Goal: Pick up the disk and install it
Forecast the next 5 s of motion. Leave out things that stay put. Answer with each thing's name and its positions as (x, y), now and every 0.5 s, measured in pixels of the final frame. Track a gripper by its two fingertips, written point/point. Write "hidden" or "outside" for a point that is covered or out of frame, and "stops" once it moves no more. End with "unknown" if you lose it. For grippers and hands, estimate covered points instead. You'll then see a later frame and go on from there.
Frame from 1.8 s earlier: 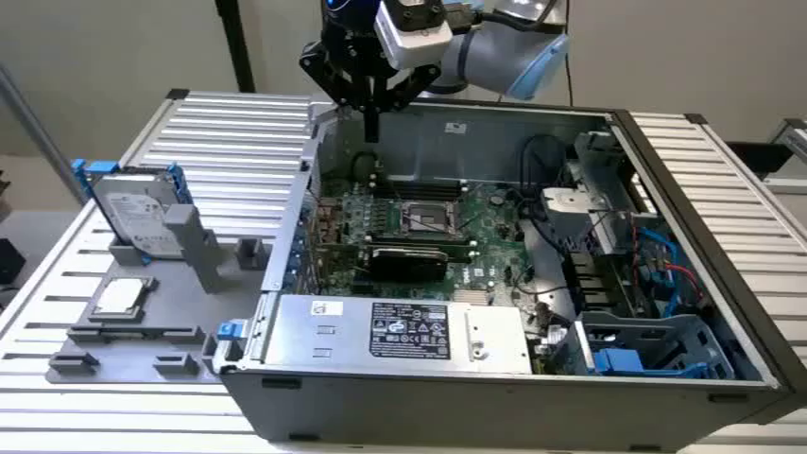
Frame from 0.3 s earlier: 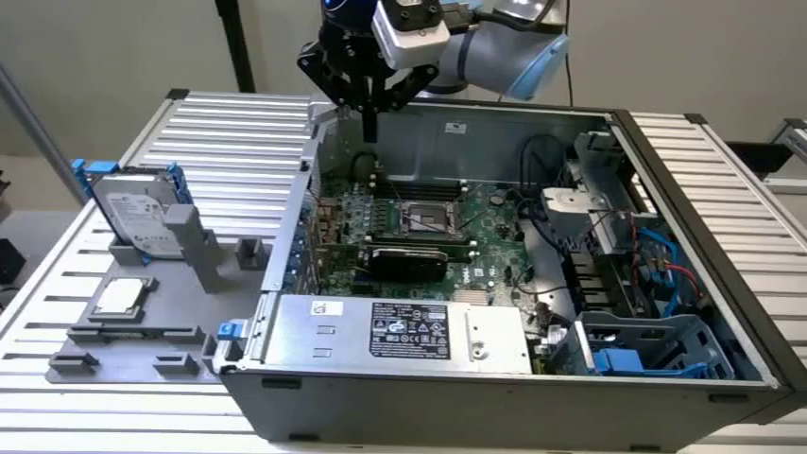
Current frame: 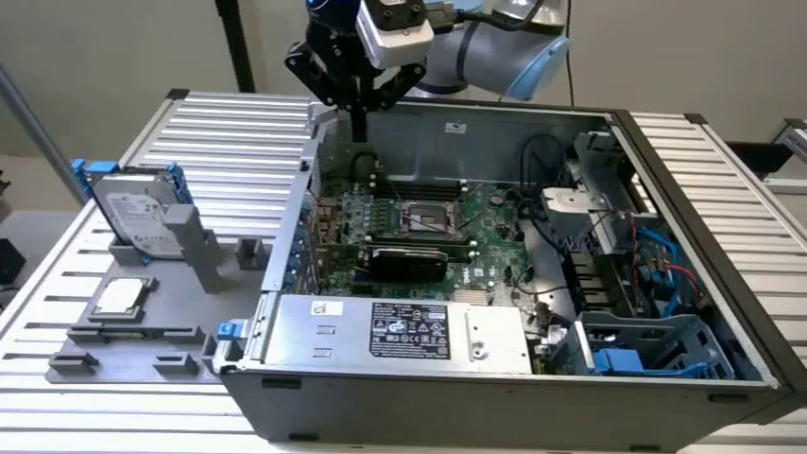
gripper: (362, 139)/(362, 139) (340, 138)/(340, 138) (319, 137)/(319, 137) (297, 137)/(297, 137) (275, 136)/(275, 136) (253, 136)/(253, 136) (232, 135)/(232, 135) (210, 135)/(210, 135) (188, 135)/(188, 135) (167, 137)/(167, 137) (146, 139)/(146, 139)

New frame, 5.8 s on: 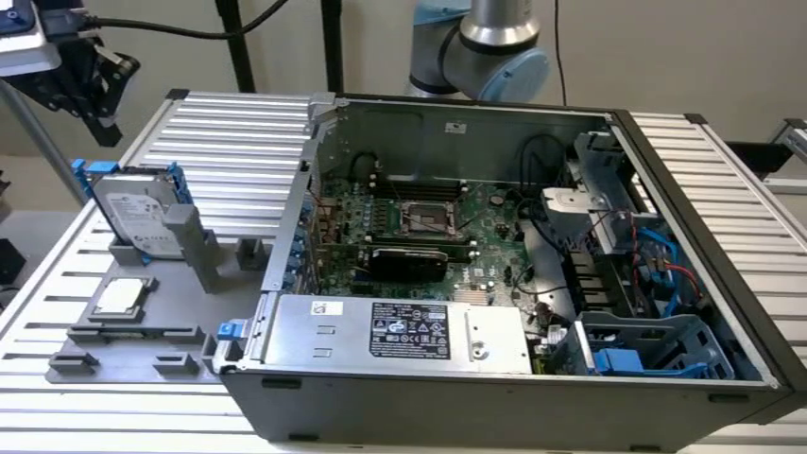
gripper: (115, 145)/(115, 145) (97, 147)/(97, 147) (87, 145)/(87, 145) (91, 146)/(91, 146) stops

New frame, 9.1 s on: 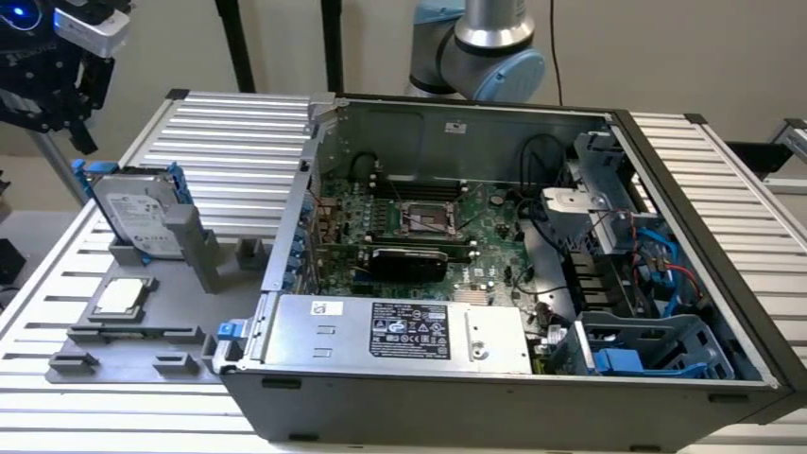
gripper: (90, 152)/(90, 152) (90, 153)/(90, 153) (90, 154)/(90, 154) (90, 154)/(90, 154) (91, 155)/(91, 155) (91, 156)/(91, 156) (91, 157)/(91, 157) (93, 158)/(93, 158) (107, 139)/(88, 169) (112, 130)/(83, 178) (115, 135)/(86, 184)

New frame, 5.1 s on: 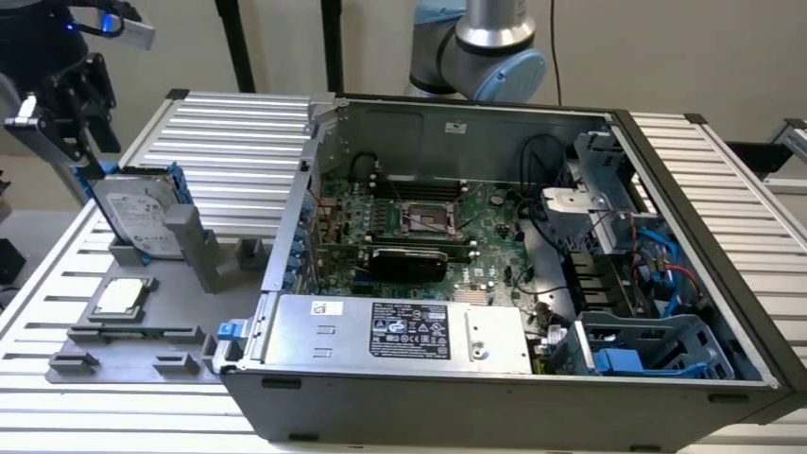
gripper: (115, 136)/(87, 185) (117, 143)/(89, 192) (120, 149)/(93, 198) (123, 155)/(96, 204) (124, 160)/(99, 209) (126, 165)/(101, 214) (125, 166)/(99, 215) (125, 165)/(99, 214) (125, 165)/(99, 214) (125, 166)/(98, 215) (117, 197)/(117, 197)

